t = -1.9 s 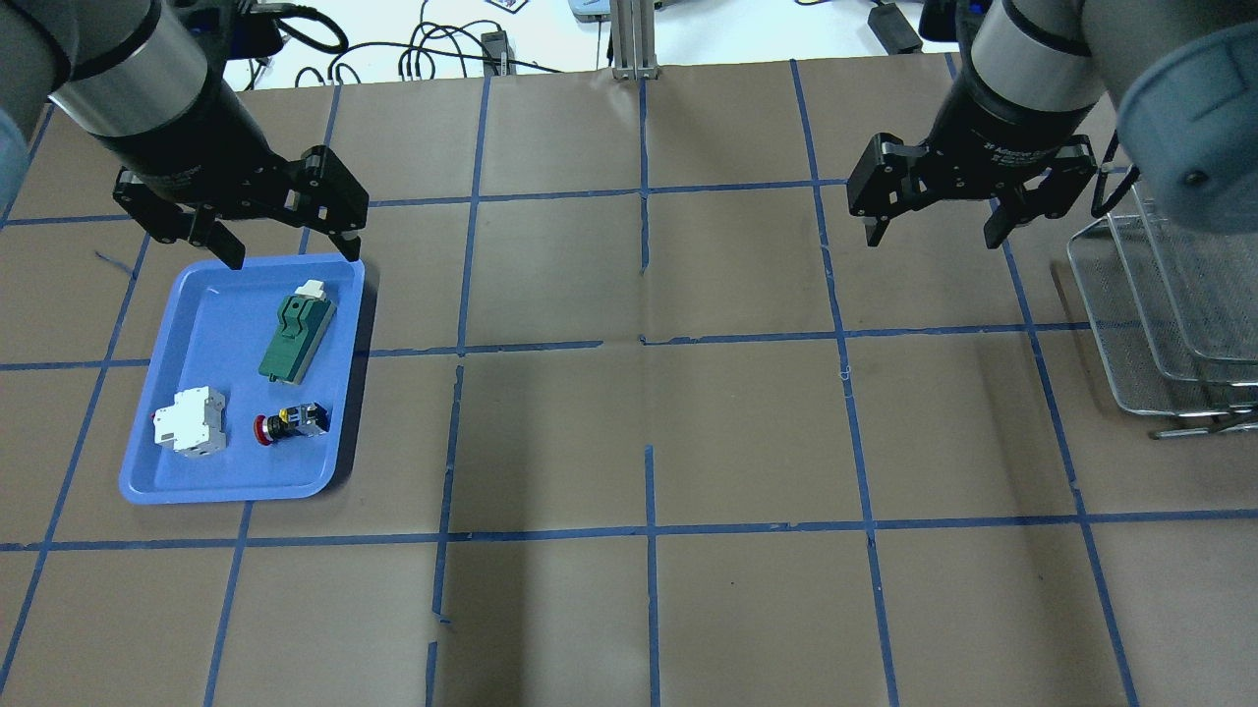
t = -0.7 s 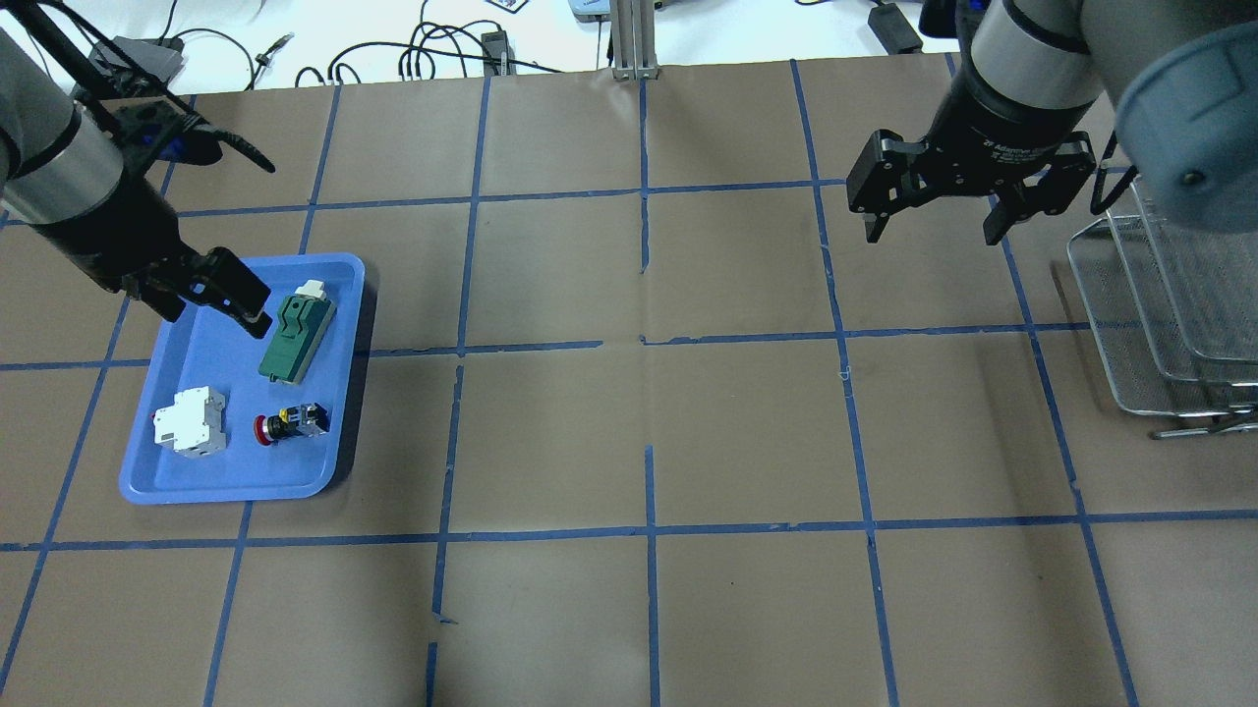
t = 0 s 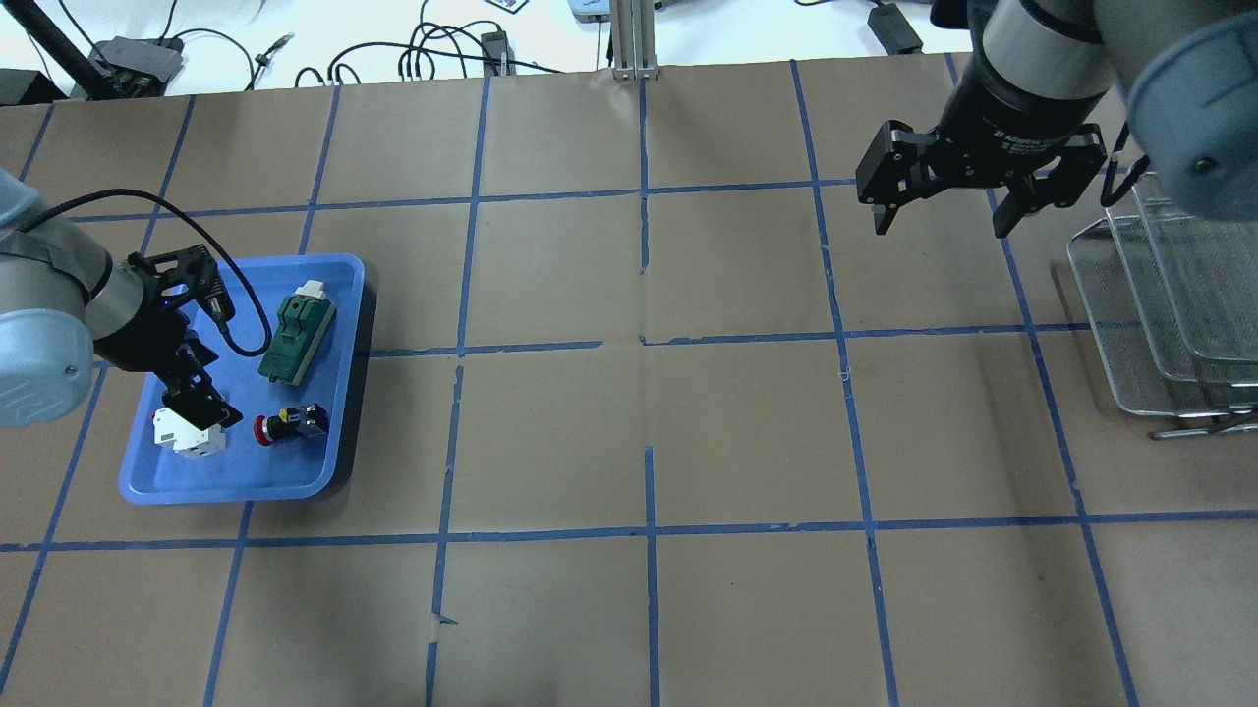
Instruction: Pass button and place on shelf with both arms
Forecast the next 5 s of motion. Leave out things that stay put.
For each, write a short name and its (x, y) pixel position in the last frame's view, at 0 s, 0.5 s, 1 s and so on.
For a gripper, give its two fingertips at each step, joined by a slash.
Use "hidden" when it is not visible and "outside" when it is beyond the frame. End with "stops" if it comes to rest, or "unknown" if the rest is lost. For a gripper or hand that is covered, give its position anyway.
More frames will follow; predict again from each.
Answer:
red-capped push button: (291, 422) (291, 422) (291, 422) (291, 422) (291, 421) (289, 414) (315, 337) (398, 280) (570, 268) (617, 266) (654, 290)
robot's left gripper: (210, 367)/(234, 421) (254, 375)/(255, 436) (279, 386)/(279, 448) (281, 395)/(281, 445) (279, 396)/(279, 446) (280, 410)/(280, 432) (272, 359)/(272, 382) (381, 257)/(379, 283) (561, 263)/(570, 289) (594, 259)/(605, 286) (629, 279)/(634, 308)
robot's right gripper: (884, 227)/(993, 230) (888, 219)/(998, 223) (889, 216)/(999, 220) (886, 212)/(996, 216) (887, 212)/(998, 216) (890, 210)/(1002, 214) (925, 176)/(1039, 182) (1094, 150)/(1212, 154) (1172, 168)/outside (1051, 176)/(1118, 215) (962, 176)/(1001, 224)

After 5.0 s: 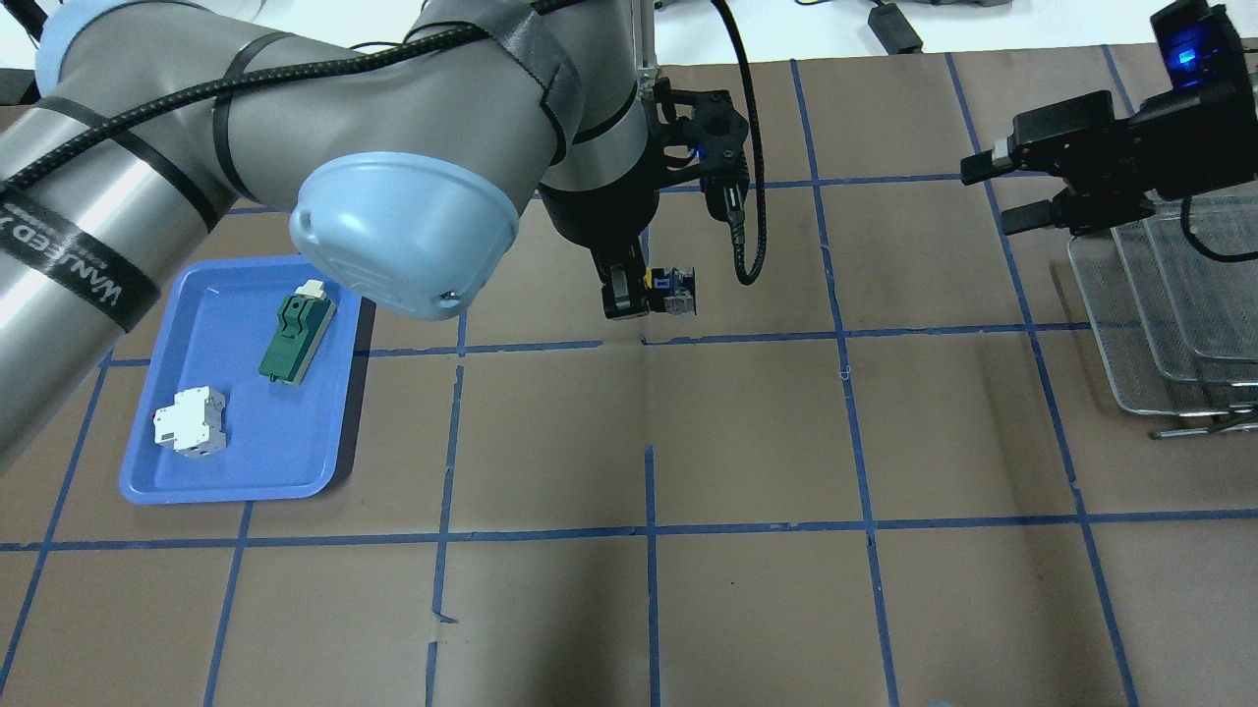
red-capped push button: (655, 291) (683, 288) (714, 275) (717, 273) (715, 271) (715, 270) (717, 267) (722, 263) (805, 258) (960, 223) (1088, 193)
robot's left gripper: (630, 279)/(634, 308) (658, 277)/(665, 306) (683, 268)/(693, 296) (686, 267)/(697, 295) (685, 265)/(696, 293) (684, 265)/(696, 293) (684, 265)/(695, 293) (670, 239)/(703, 309) (624, 214)/(661, 286) (450, 216)/(490, 282) (302, 225)/(369, 268)
robot's right gripper: (961, 177)/(999, 225) (874, 211)/(902, 264) (783, 240)/(813, 294) (755, 235)/(783, 291) (720, 240)/(750, 295) (715, 252)/(736, 288) (717, 257)/(731, 280) (719, 253)/(734, 276) (805, 250)/(827, 263) (971, 209)/(1005, 204) (1089, 173)/(1130, 159)

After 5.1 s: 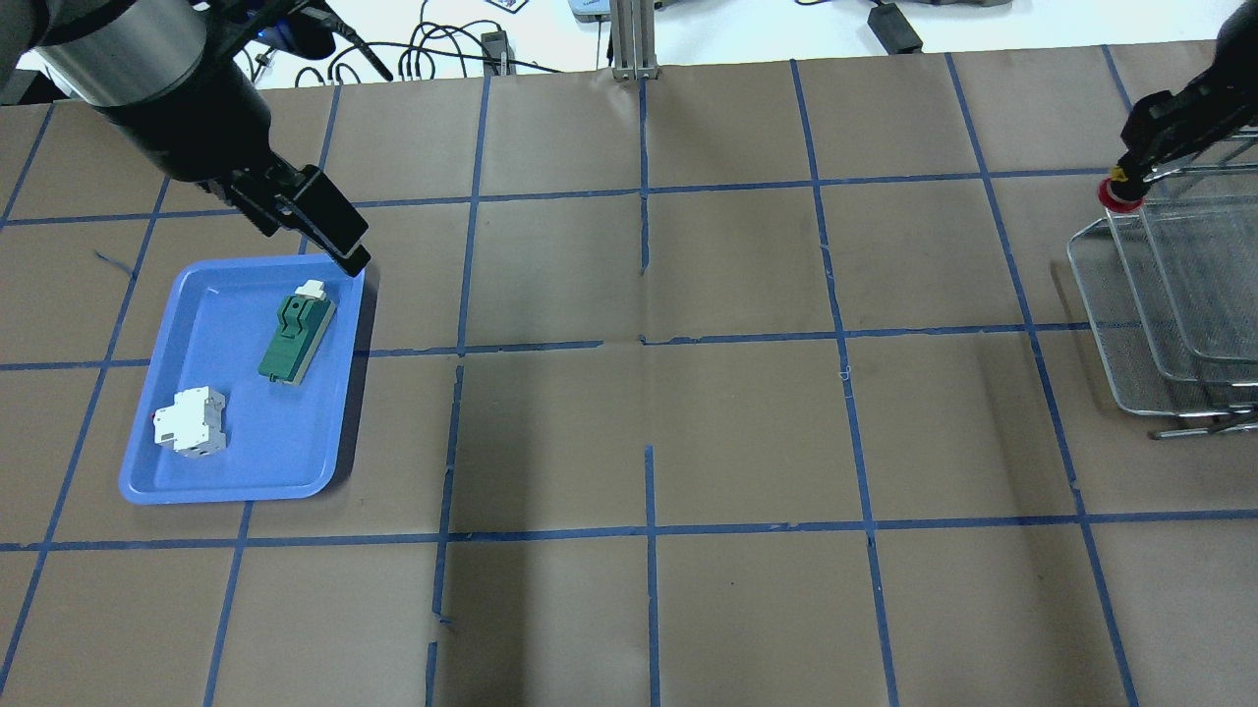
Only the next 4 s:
red-capped push button: (1126, 185) (1232, 195) (1252, 218) (1256, 236) hidden hidden hidden hidden hidden
robot's left gripper: (283, 231)/(361, 265) (268, 257)/(365, 267) (265, 258)/(365, 264) (259, 253)/(361, 254) (266, 240)/(364, 248) (271, 247)/(369, 255) (272, 249)/(370, 257) (268, 246)/(366, 254) (261, 248)/(360, 254)
robot's right gripper: (1132, 170)/(1175, 157) (1256, 179)/outside outside outside outside outside outside (1139, 172)/(1244, 152) (918, 175)/(1027, 169)

